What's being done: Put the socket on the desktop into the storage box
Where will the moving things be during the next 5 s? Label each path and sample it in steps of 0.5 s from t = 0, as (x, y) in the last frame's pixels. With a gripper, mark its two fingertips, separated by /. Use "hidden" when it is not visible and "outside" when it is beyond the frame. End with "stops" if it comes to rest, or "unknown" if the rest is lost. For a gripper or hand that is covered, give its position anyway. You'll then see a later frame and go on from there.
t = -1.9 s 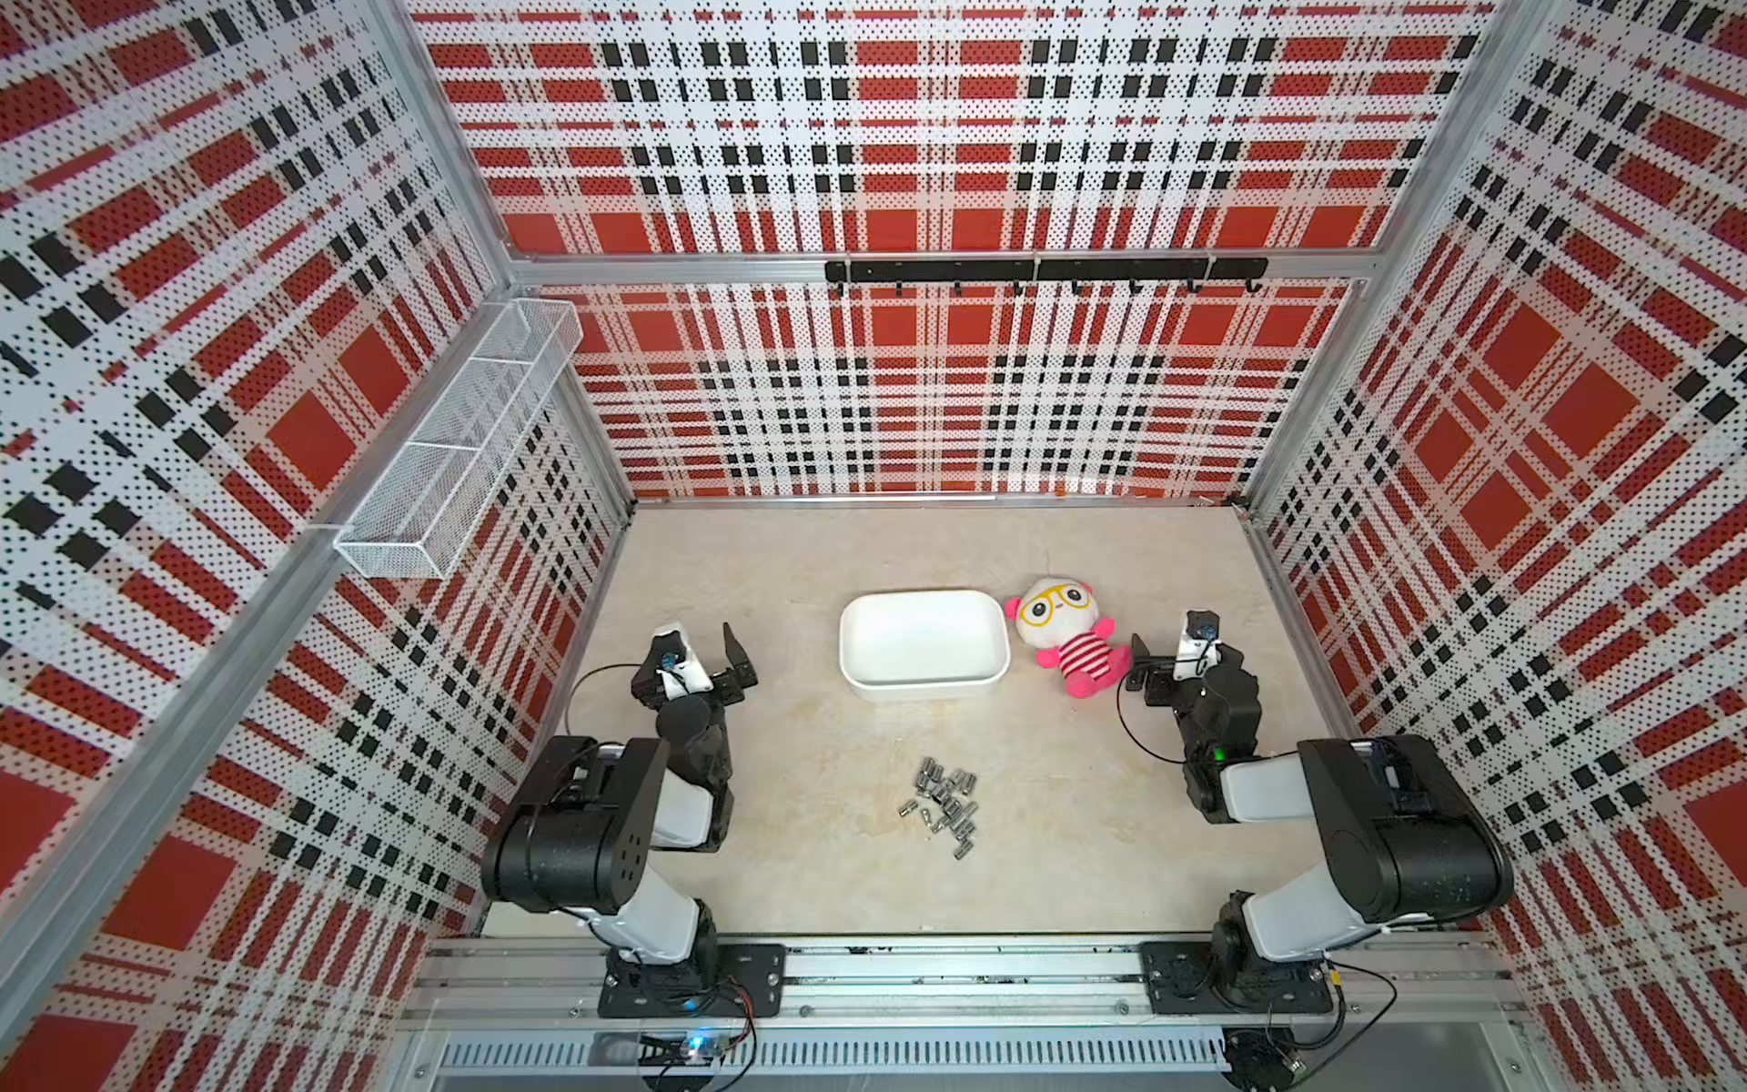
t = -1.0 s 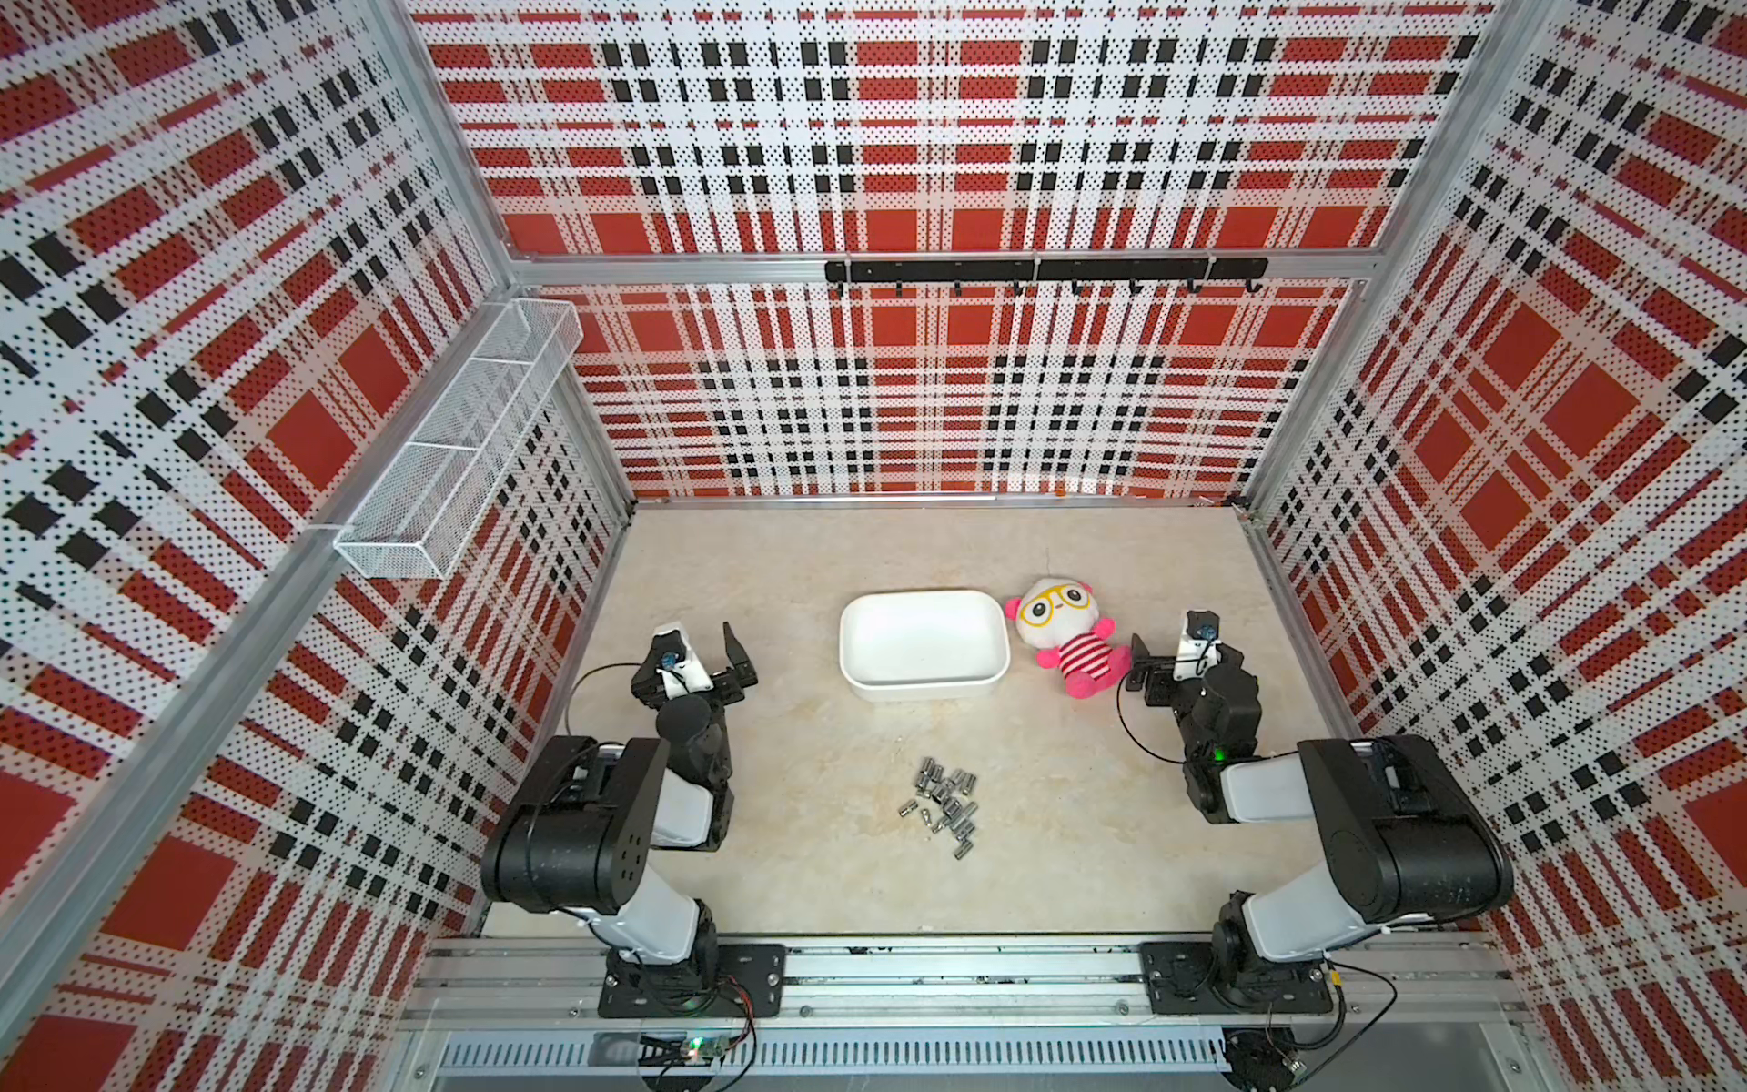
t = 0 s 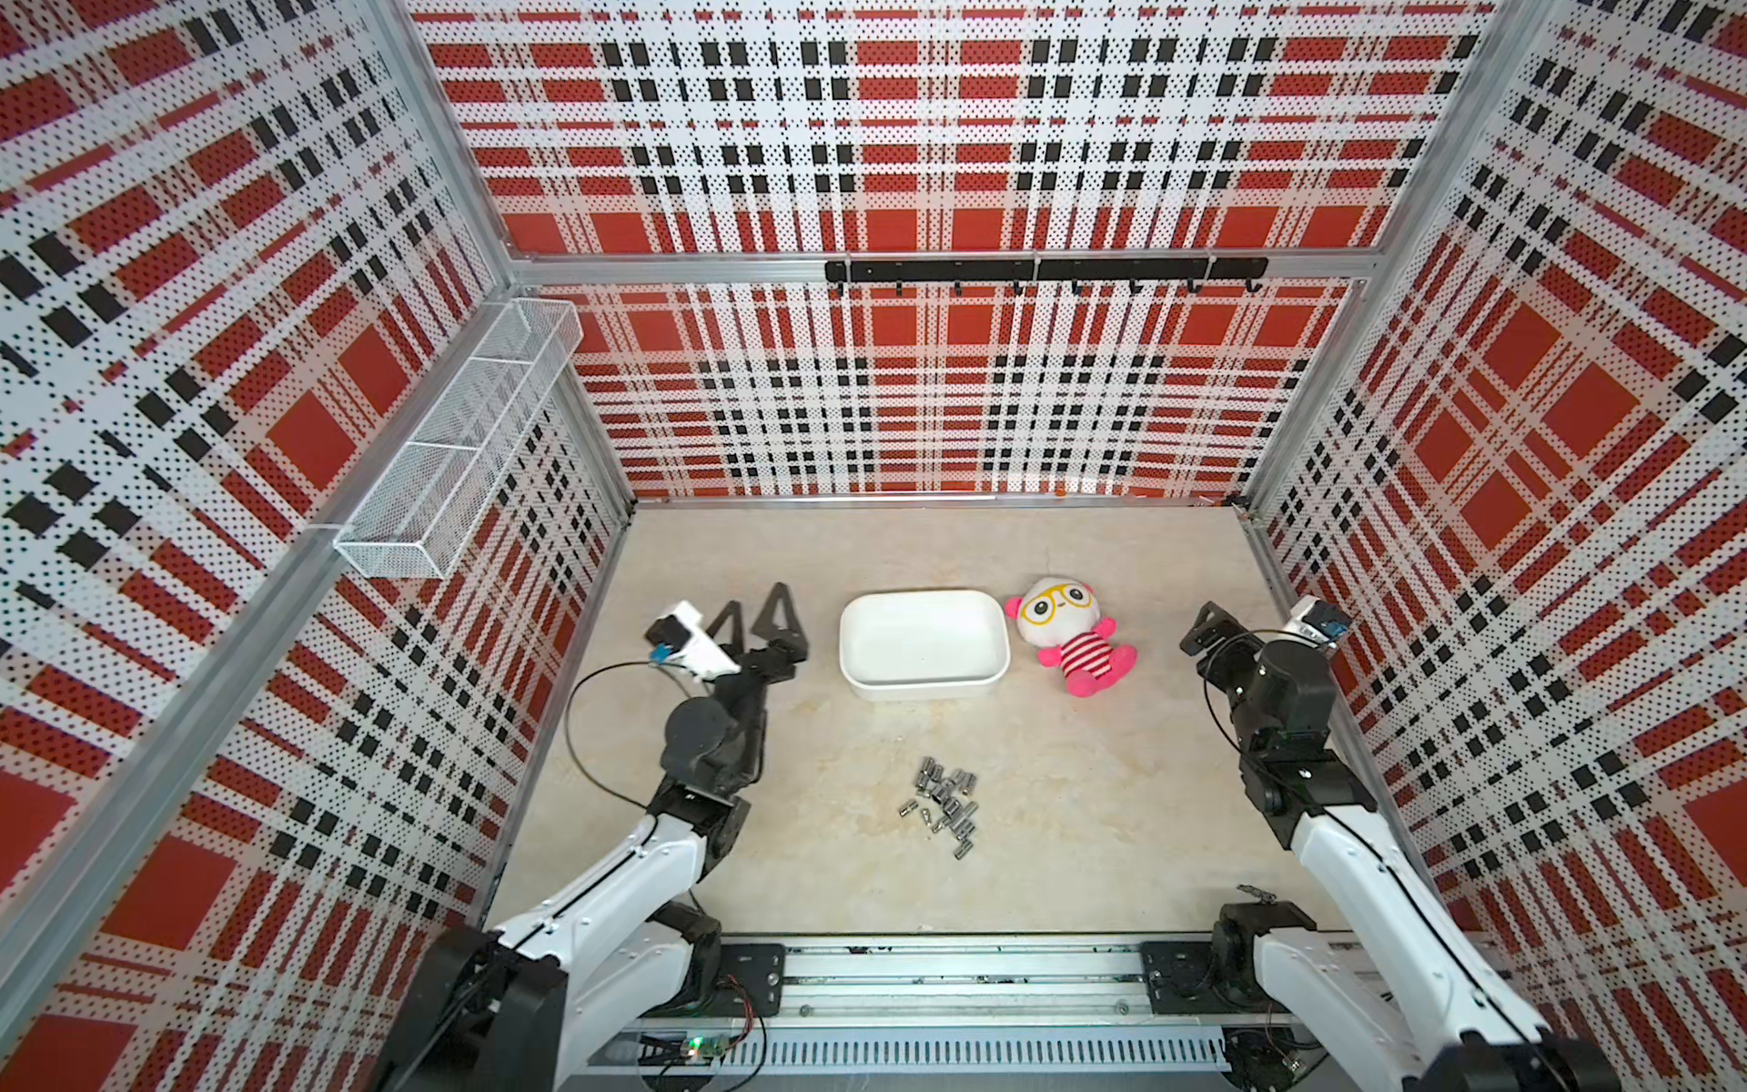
robot's left gripper: (734, 604)/(781, 587) (838, 632)/(891, 628) (849, 678)/(901, 672) (862, 694)/(906, 687) (872, 714)/(916, 709) (870, 712)/(914, 707) (869, 711)/(913, 706) (869, 711)/(913, 706) (869, 711)/(913, 706) (869, 712)/(913, 706) (856, 697)/(900, 689)
robot's right gripper: (1209, 606)/(1265, 648) (1179, 628)/(1240, 644) (1018, 708)/(1067, 693) (984, 757)/(1017, 738) (967, 768)/(993, 750) (959, 790)/(983, 770) (957, 793)/(977, 775) (961, 794)/(981, 776) (966, 792)/(985, 775) (975, 783)/(991, 771) (1012, 748)/(1028, 741)

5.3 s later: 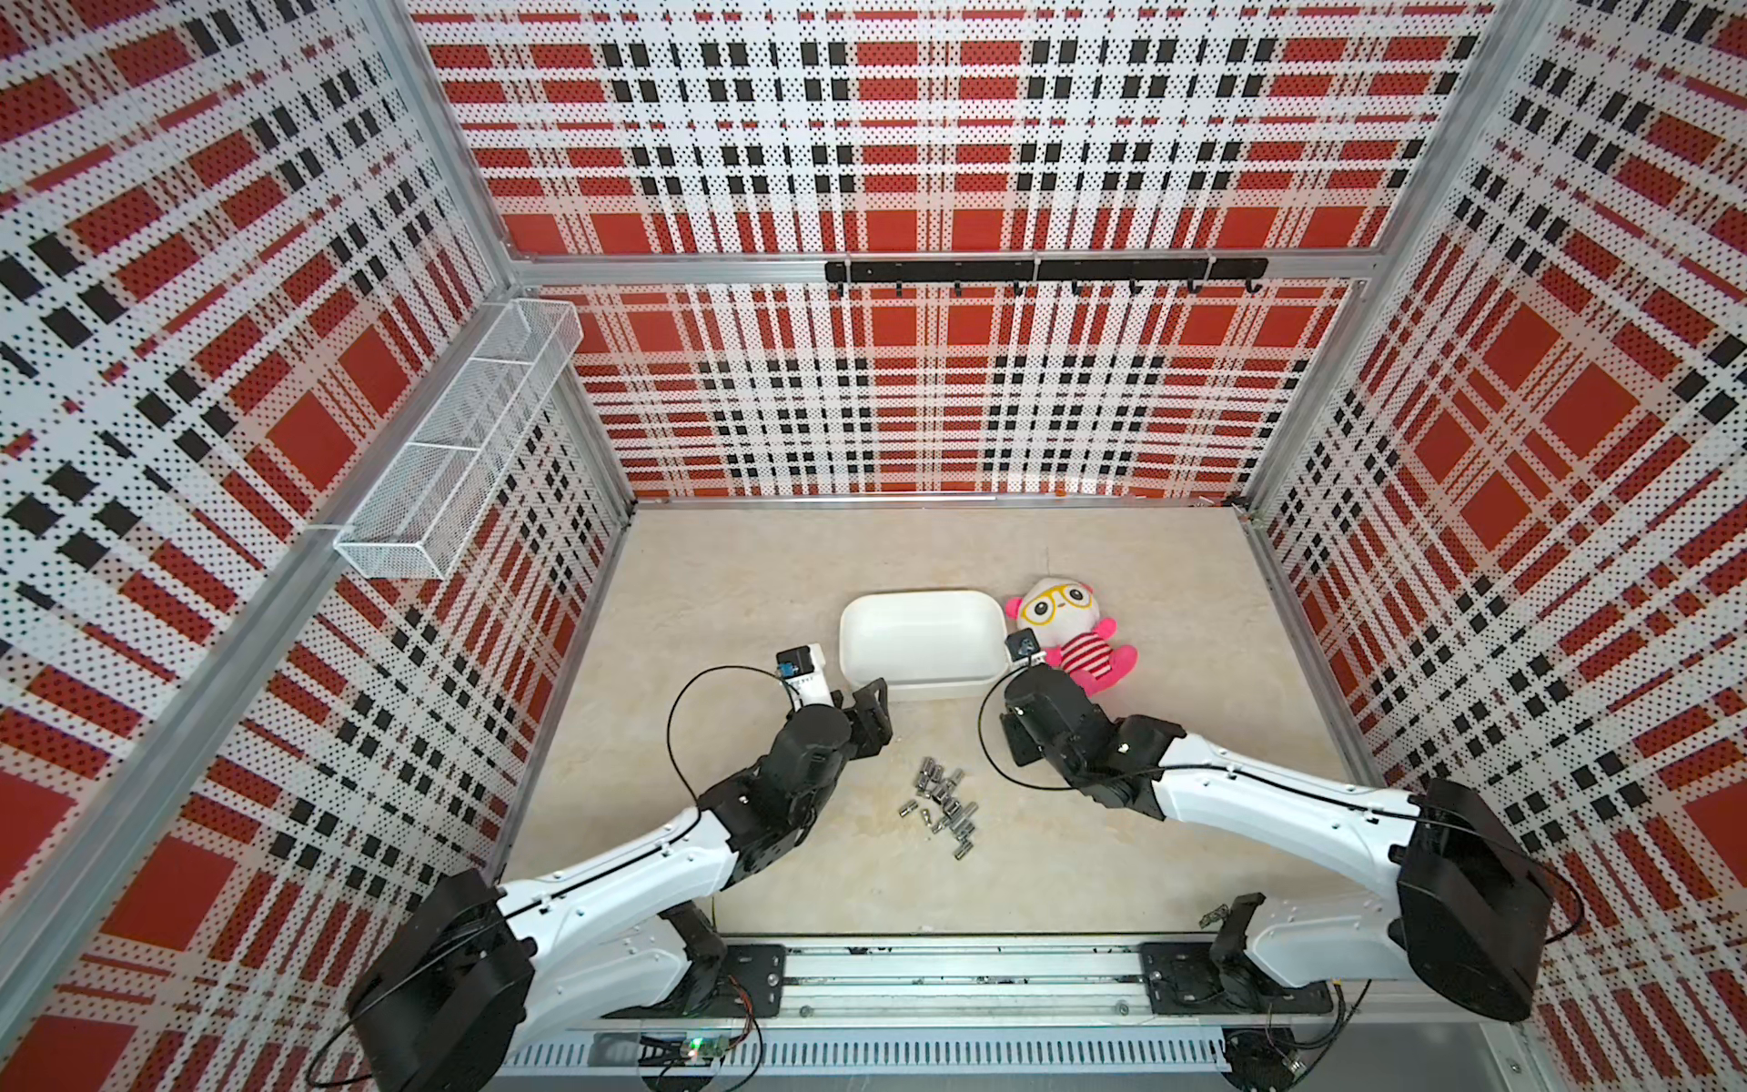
robot's left gripper: (840, 694)/(883, 683) (838, 698)/(881, 688) (839, 700)/(883, 690) (853, 708)/(895, 701) (907, 704)/(943, 708) (911, 732)/(936, 736) (910, 735)/(929, 738) (908, 756)/(933, 762) stops
robot's right gripper: (1012, 703)/(1030, 696) (953, 623)/(970, 620) (947, 638)/(968, 634) (962, 639)/(987, 634) (1048, 708)/(1076, 702) (1060, 712)/(1088, 709) stops

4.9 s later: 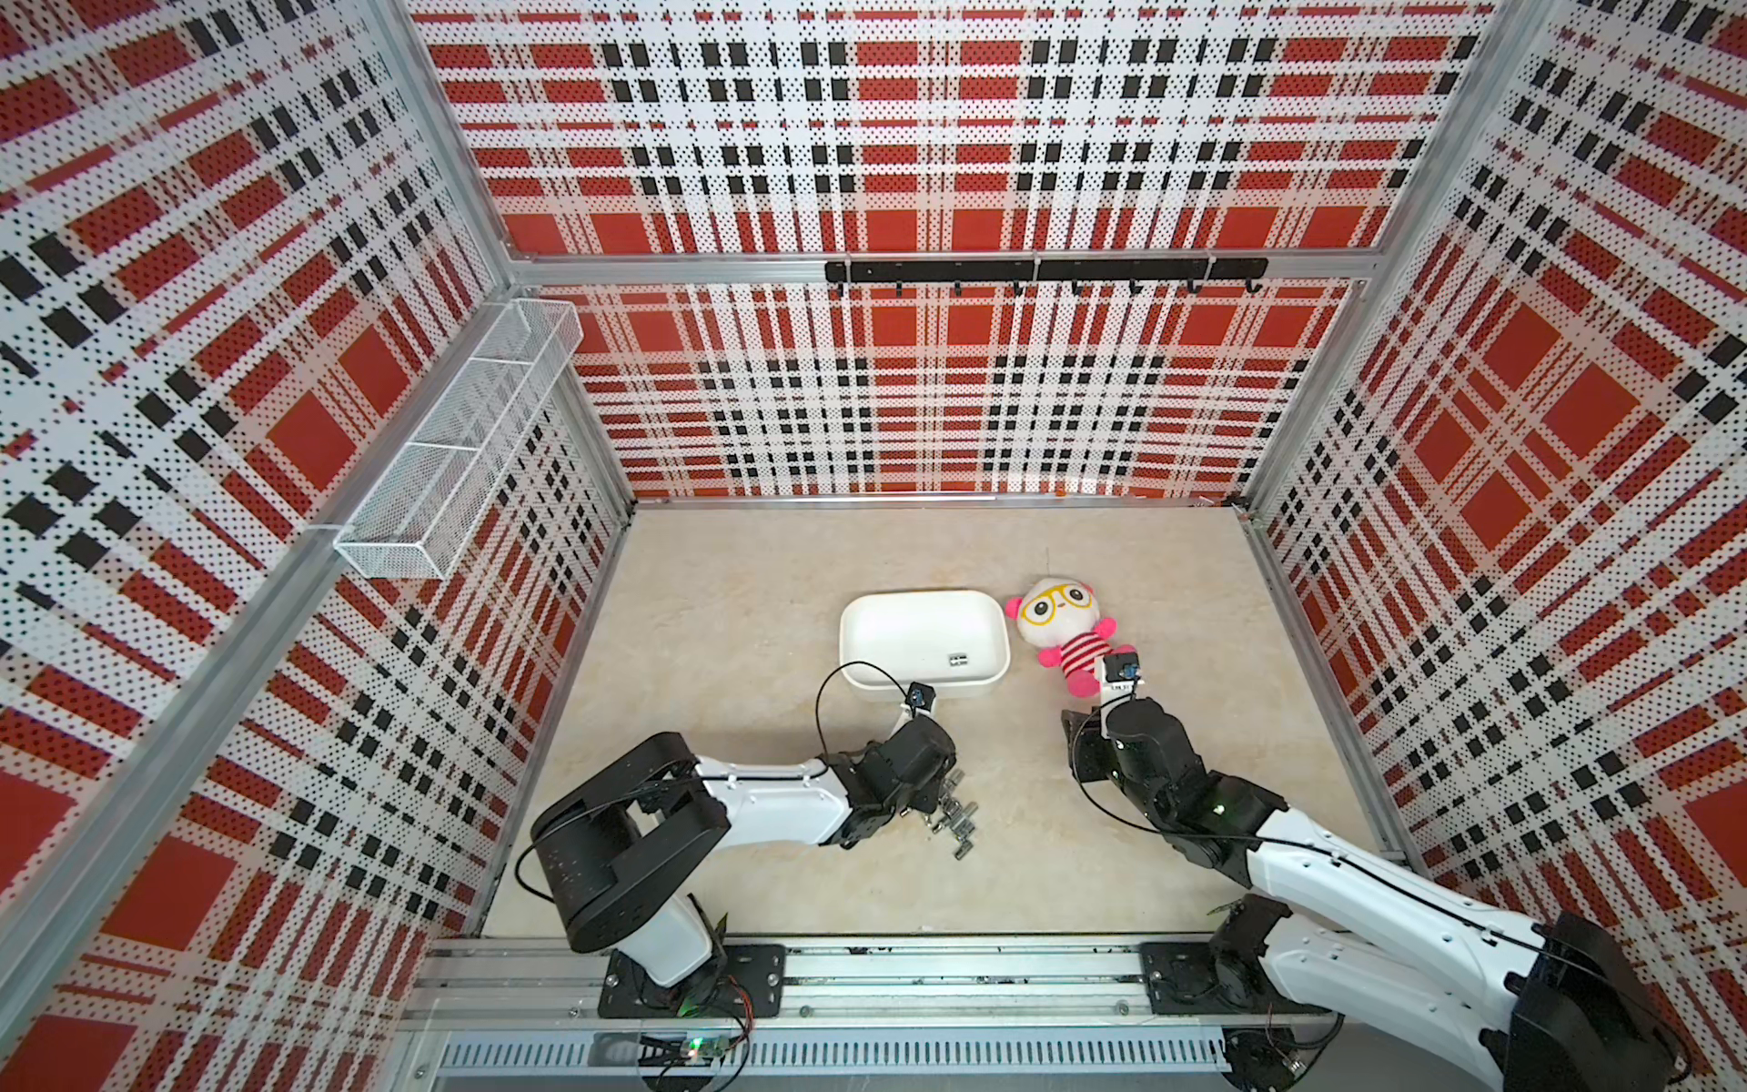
robot's left gripper: (914, 758)/(929, 763) (909, 759)/(928, 765) (909, 759)/(923, 764) (909, 757)/(922, 761) (912, 747)/(924, 750) (902, 748)/(914, 751) (916, 752)/(927, 755) (918, 748)/(929, 752) (914, 732)/(925, 736) (906, 652)/(916, 651) (912, 621)/(922, 619)

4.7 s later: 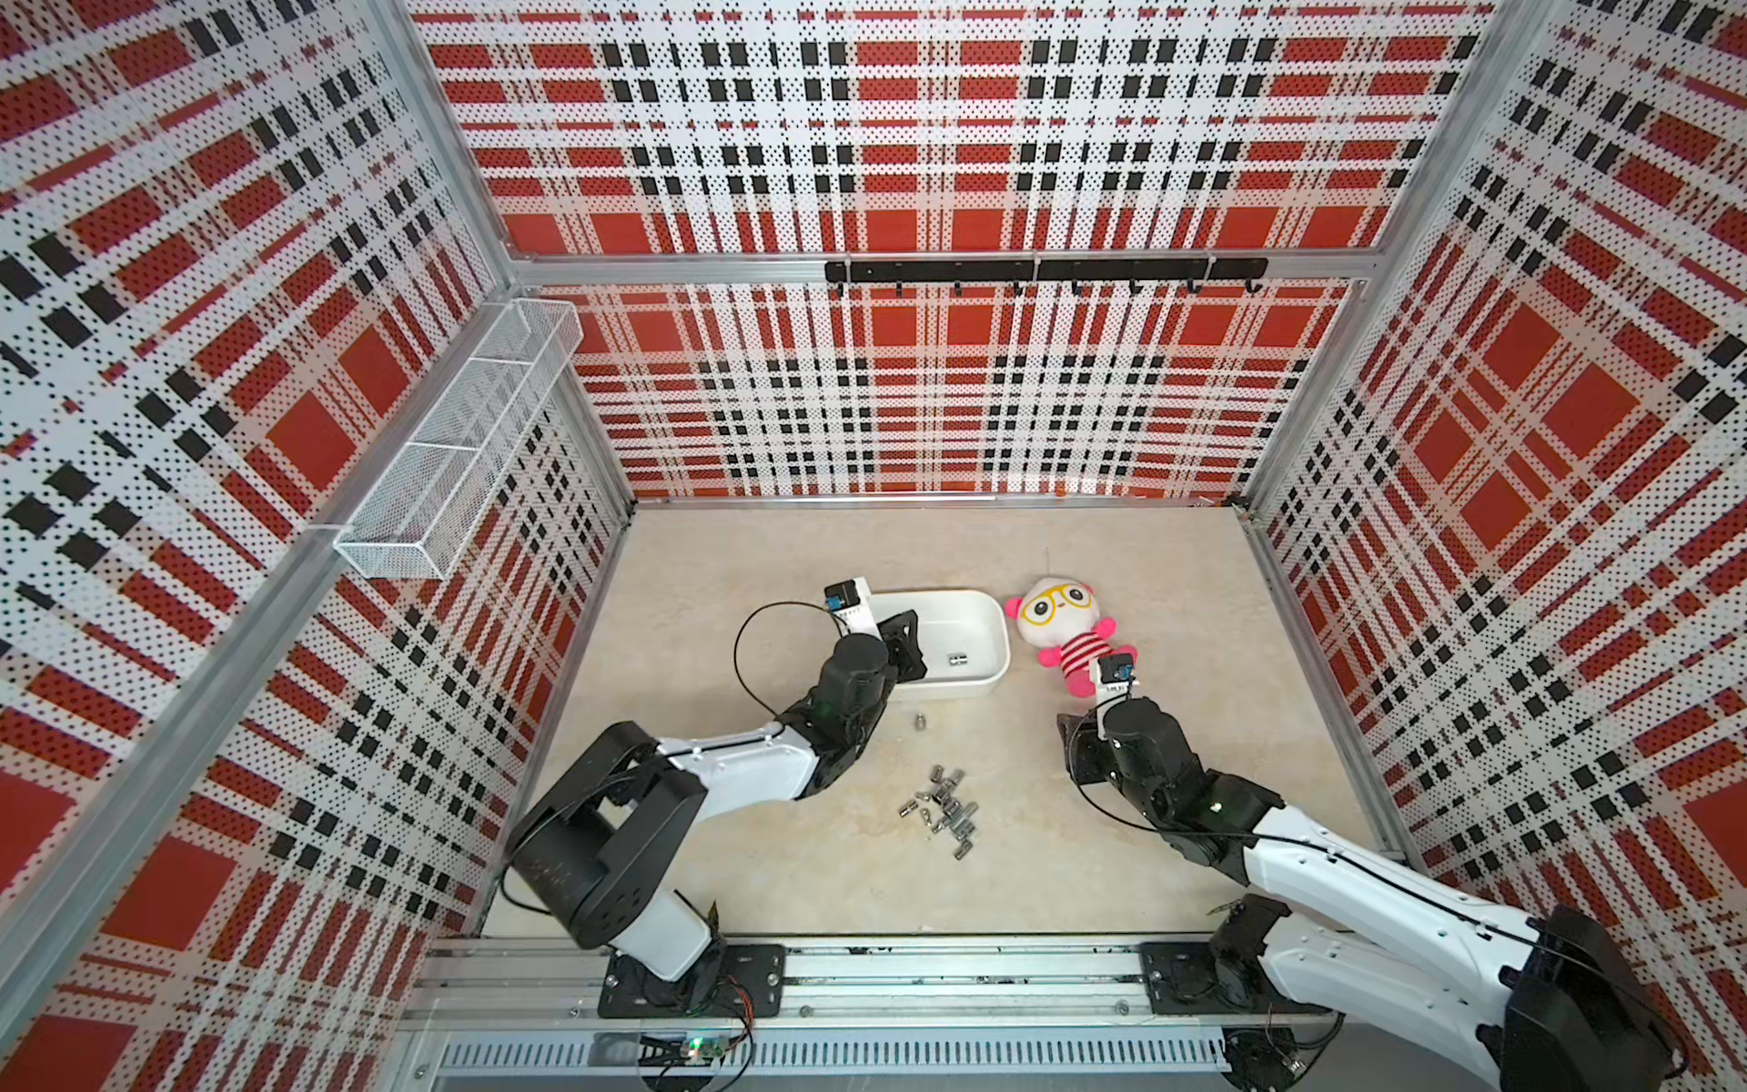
small metal socket: (920, 721) (915, 755) (906, 775) (890, 775) hidden hidden hidden hidden hidden hidden hidden
robot's left gripper: (905, 619)/(915, 616) (911, 628)/(921, 626) (911, 636)/(932, 633) (927, 609)/(963, 609) (860, 725)/(894, 723) (842, 758)/(873, 757) (850, 766)/(877, 766) (843, 775)/(869, 774) (849, 773)/(863, 773) (859, 777)/(870, 777) (890, 734)/(900, 734)
robot's right gripper: (1059, 719)/(1088, 715) (1054, 720)/(1086, 716) (1042, 725)/(1078, 719) (1020, 741)/(1055, 729) (1001, 748)/(1033, 733) (1009, 735)/(1042, 721) (1011, 732)/(1044, 718) stops

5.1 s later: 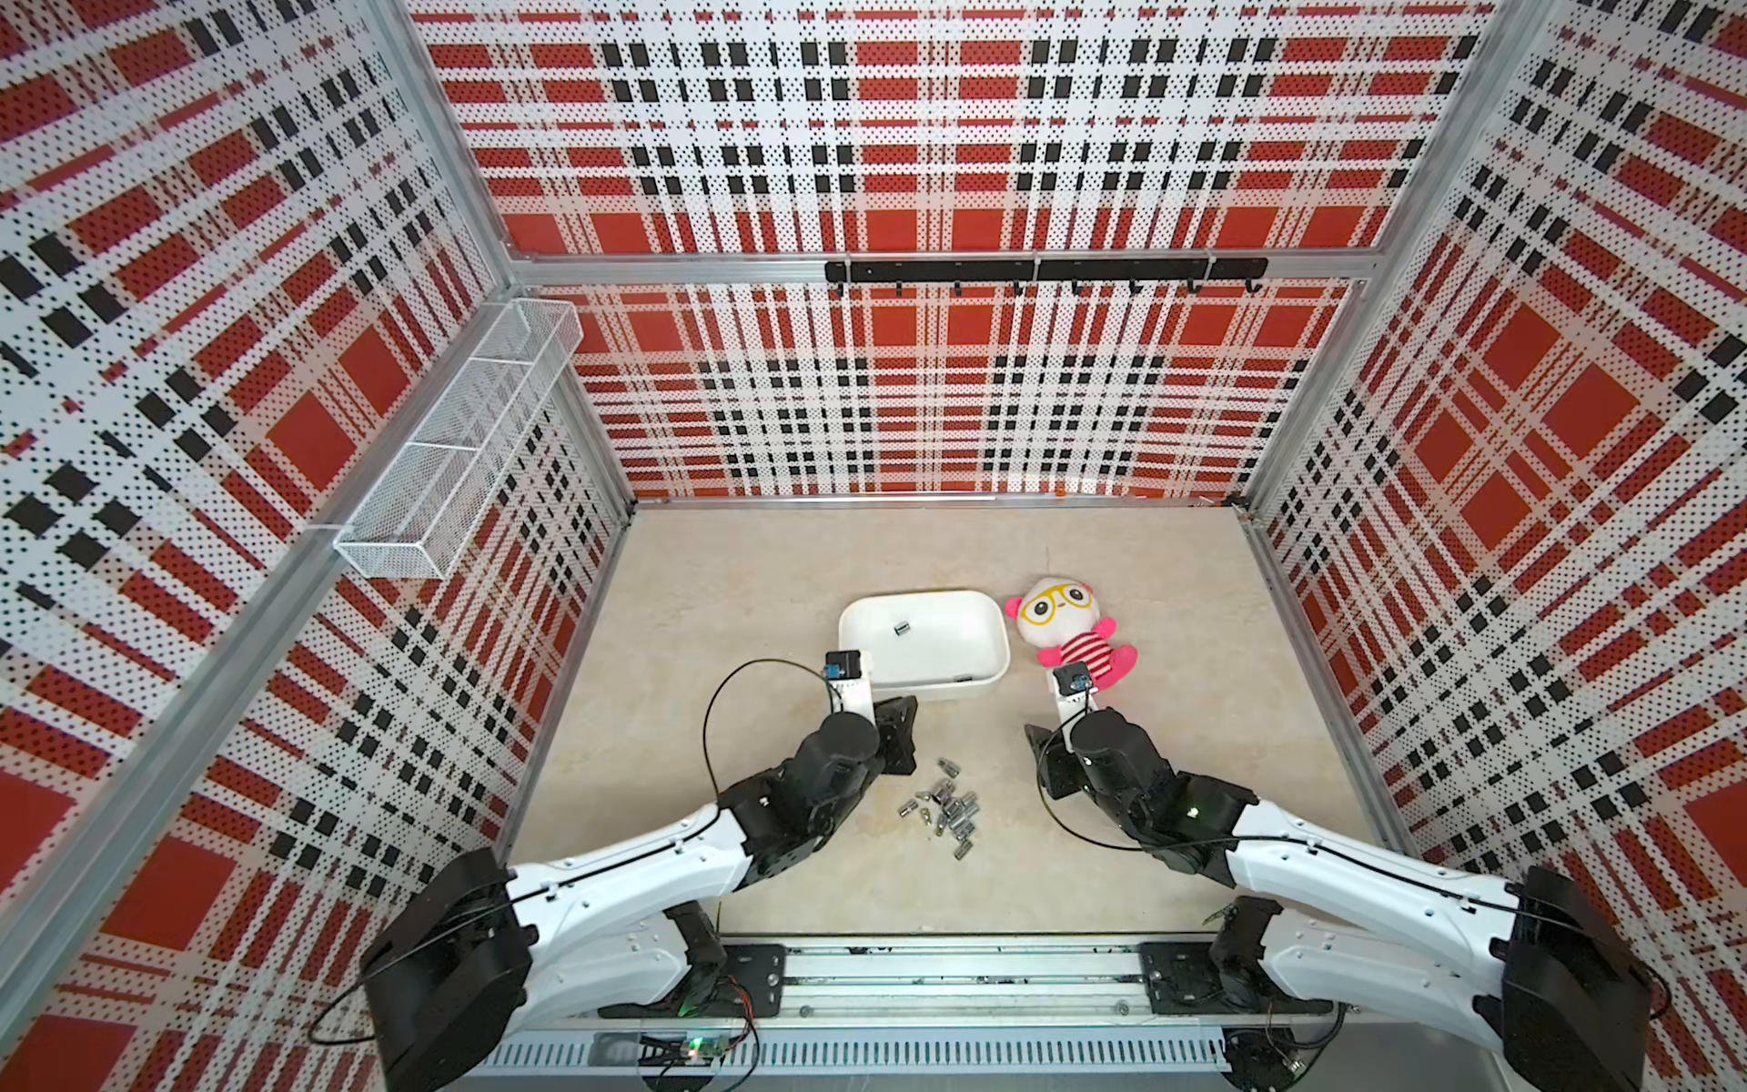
robot's left gripper: (903, 703)/(913, 702) (896, 633)/(905, 631) (900, 641)/(926, 636) (914, 629)/(949, 628) (892, 704)/(926, 706) (874, 718)/(908, 719) (882, 720)/(916, 722) (886, 720)/(919, 723) (885, 720)/(917, 723) (880, 717)/(911, 718) (876, 708)/(908, 709)
robot's right gripper: (1026, 730)/(1061, 717) (1027, 730)/(1062, 718) (1021, 741)/(1055, 727) (1008, 748)/(1039, 733) (989, 758)/(1017, 741) (950, 762)/(971, 747) (941, 771)/(956, 759) stops

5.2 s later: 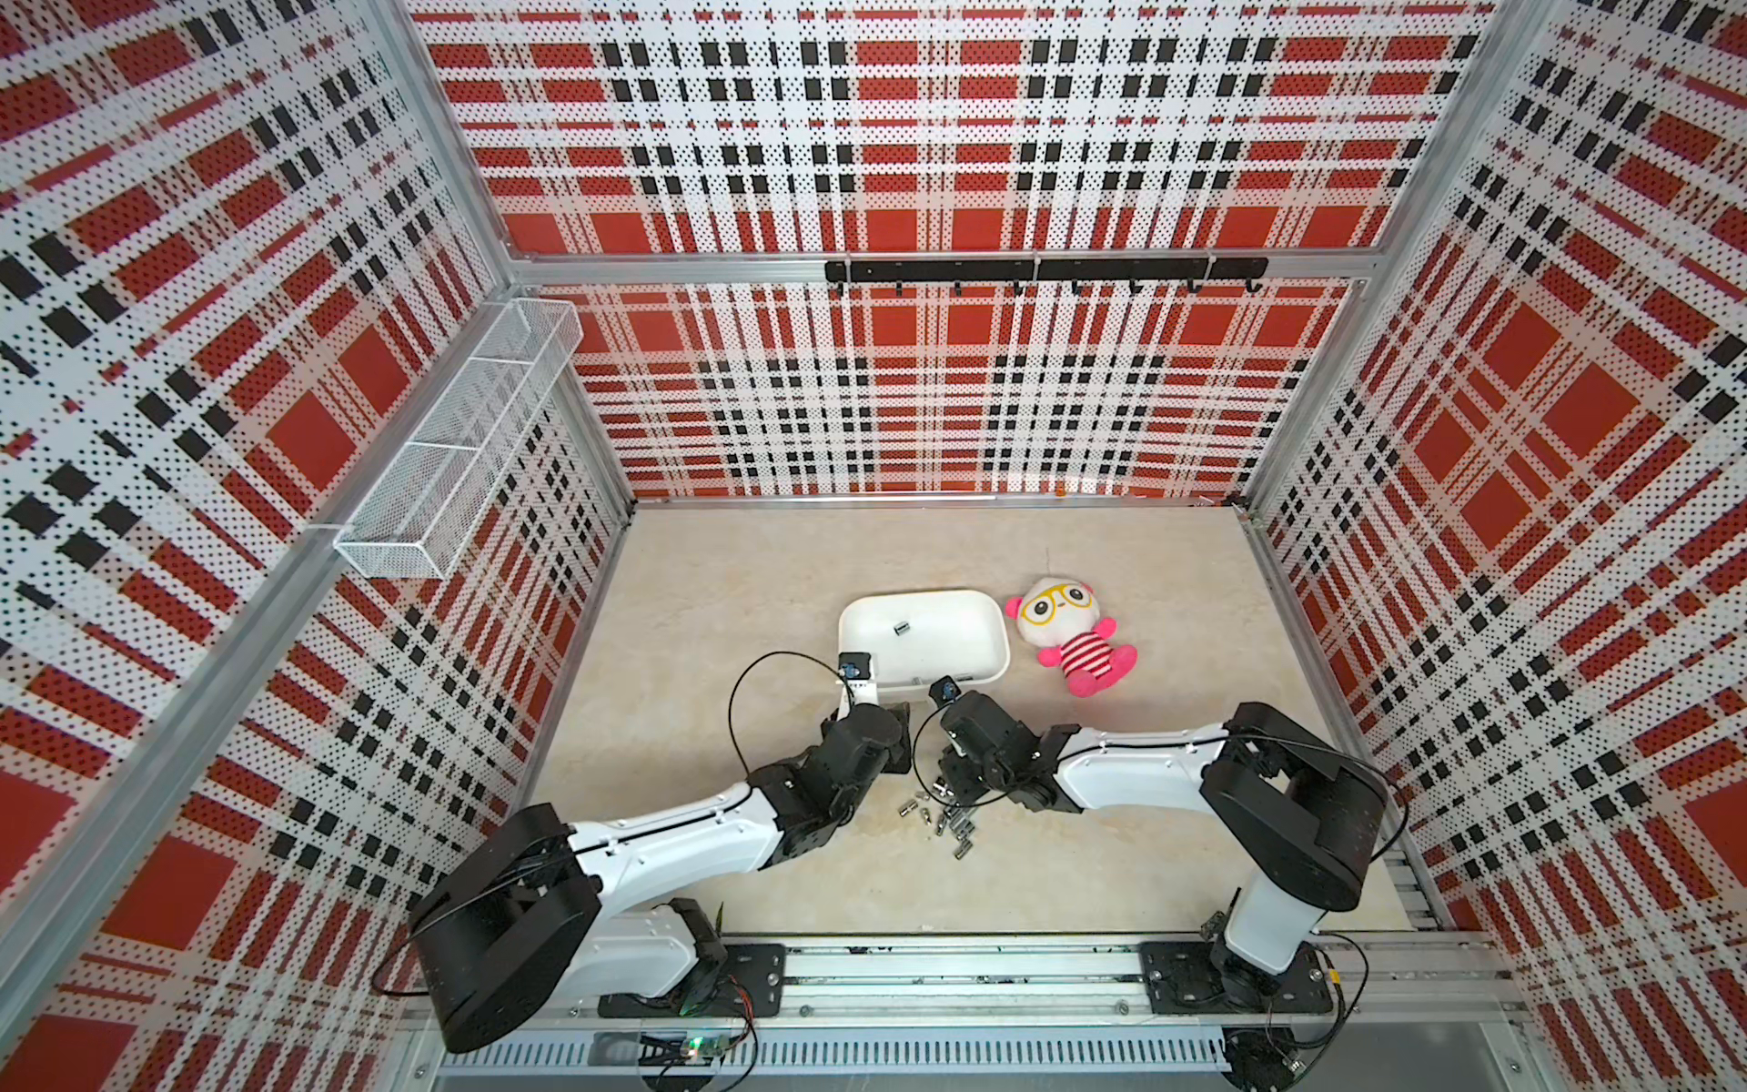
robot's left gripper: (875, 708)/(907, 708) (874, 707)/(906, 708) (873, 709)/(905, 709) (868, 708)/(901, 708) (876, 714)/(909, 716) (910, 729)/(943, 738) (942, 748)/(976, 765) (929, 766)/(956, 780) stops
robot's right gripper: (949, 759)/(959, 753) (988, 745)/(999, 740) (991, 675)/(1003, 672) (940, 629)/(951, 627) (937, 629)/(961, 627) (976, 642)/(1004, 639) (1078, 719)/(1114, 717) stops

